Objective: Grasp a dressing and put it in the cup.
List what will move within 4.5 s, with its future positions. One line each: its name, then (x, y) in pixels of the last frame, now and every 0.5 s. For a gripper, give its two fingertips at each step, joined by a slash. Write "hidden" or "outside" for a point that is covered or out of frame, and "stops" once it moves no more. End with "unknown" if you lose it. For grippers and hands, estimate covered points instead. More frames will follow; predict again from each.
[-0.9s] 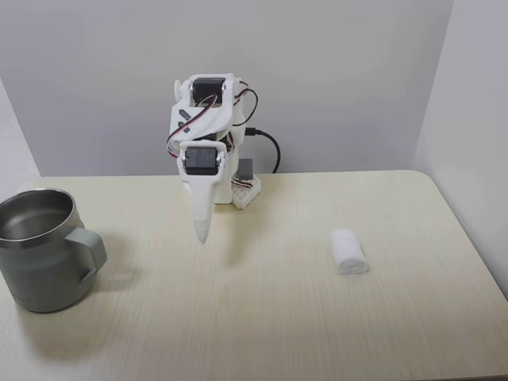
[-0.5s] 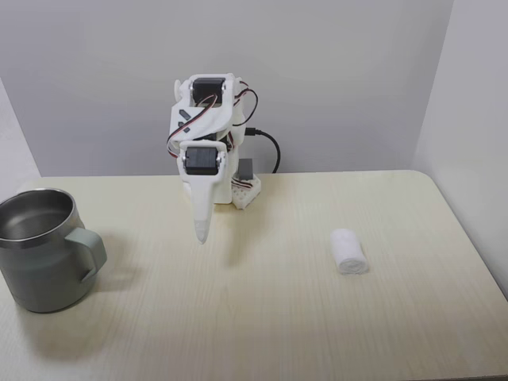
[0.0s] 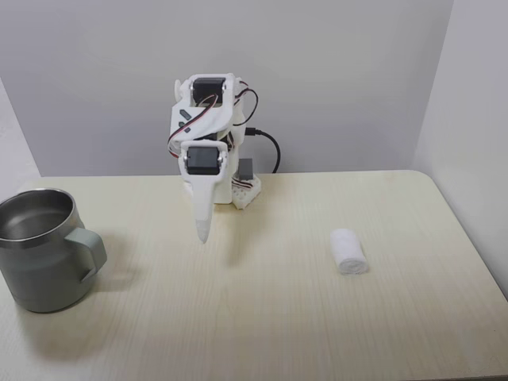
white rolled gauze dressing: (348, 252) (348, 252) (349, 251) (349, 250) (346, 237) (295, 177) (130, 165) (52, 199) hidden hidden
white robot gripper: (203, 242)/(204, 237) (288, 160)/(275, 167) (315, 192)/(298, 196) (341, 224)/(320, 225) (359, 237)/(334, 236) (306, 184)/(286, 180) (125, 182)/(133, 171) (34, 212)/(54, 201) (13, 210)/(40, 206) (0, 210)/(32, 210)

